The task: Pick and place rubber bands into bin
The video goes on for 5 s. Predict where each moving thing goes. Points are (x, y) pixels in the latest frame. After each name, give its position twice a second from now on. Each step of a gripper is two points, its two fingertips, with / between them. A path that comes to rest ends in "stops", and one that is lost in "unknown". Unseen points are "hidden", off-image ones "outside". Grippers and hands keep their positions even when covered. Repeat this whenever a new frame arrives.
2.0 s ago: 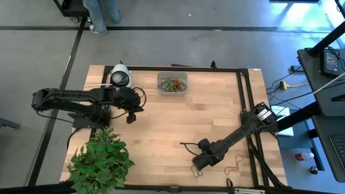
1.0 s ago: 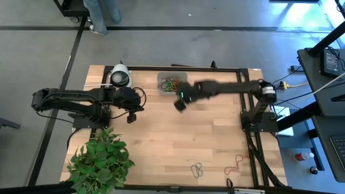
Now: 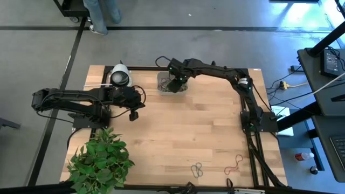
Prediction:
robot's right gripper: (176, 85)/(179, 82) (183, 86)/(184, 85) (183, 84)/(184, 84) (198, 119)/(199, 118) (193, 149)/(195, 148) (200, 166)/(200, 166) (196, 169)/(202, 166) (199, 168)/(201, 167) (199, 142)/(199, 142) (184, 98)/(184, 98) (178, 80)/(178, 80)

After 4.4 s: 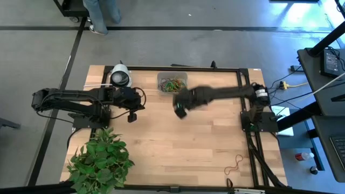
robot's right gripper: (188, 106)/(188, 106) (179, 80)/(179, 80) (177, 80)/(178, 79) (180, 82)/(184, 78) (181, 81)/(184, 78) (190, 99)/(190, 99) (212, 131)/(213, 131) (233, 152)/(234, 152) (238, 163)/(243, 160) (242, 167)/(247, 162) (244, 168)/(246, 161)

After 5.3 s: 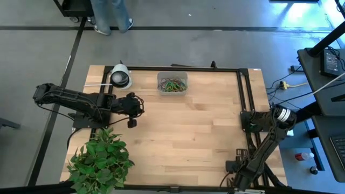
robot's right gripper: (240, 172)/(240, 165) (235, 168)/(235, 165) (230, 168)/(230, 168) (229, 171)/(229, 170) (225, 170)/(225, 166) (221, 165)/(221, 165) (195, 144)/(195, 144) (185, 121)/(185, 121) (198, 144)/(198, 144) (214, 165)/(215, 161) (217, 167)/(218, 164)

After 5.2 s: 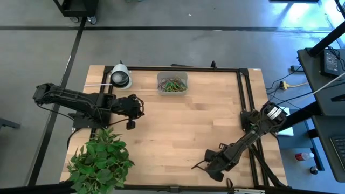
robot's right gripper: (219, 166)/(220, 164) (215, 162)/(215, 162) (197, 143)/(197, 143) (185, 113)/(185, 113) (173, 83)/(173, 83) (172, 77)/(172, 77) (175, 81)/(178, 78) (181, 82)/(185, 77) (194, 102)/(197, 99) (200, 117)/(200, 117) (200, 129)/(200, 128)

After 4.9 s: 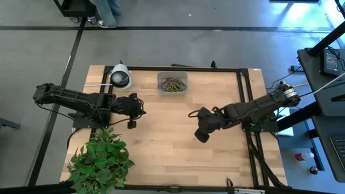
black rubber band: (230, 184) (230, 184) hidden hidden hidden hidden hidden hidden hidden (175, 84) (175, 84)
robot's left gripper: (146, 113)/(146, 113) (146, 113)/(146, 113) (146, 113)/(146, 113) (146, 114)/(146, 114) (146, 114)/(146, 114) (146, 112)/(146, 112) (146, 105)/(146, 105) (146, 103)/(146, 103) (147, 101)/(147, 101) (149, 100)/(149, 100) (145, 100)/(145, 100)
robot's right gripper: (200, 126)/(201, 125) (211, 154)/(211, 154) (226, 181)/(231, 179) (226, 187)/(232, 185) (209, 160)/(209, 160) (187, 112)/(187, 112) (176, 75)/(176, 75) (172, 82)/(174, 80) (174, 84)/(178, 79) (183, 84)/(185, 80) (198, 92)/(199, 92)

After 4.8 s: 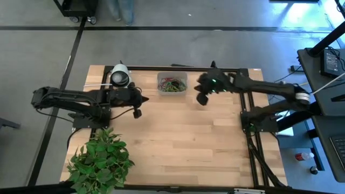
robot's left gripper: (149, 99)/(149, 99) (142, 105)/(142, 105) (135, 109)/(135, 109) stops
robot's right gripper: (194, 88)/(194, 88) (200, 97)/(200, 96) (200, 98)/(200, 98) (201, 100)/(201, 99) (209, 103)/(209, 103) (217, 109)/(217, 109) stops

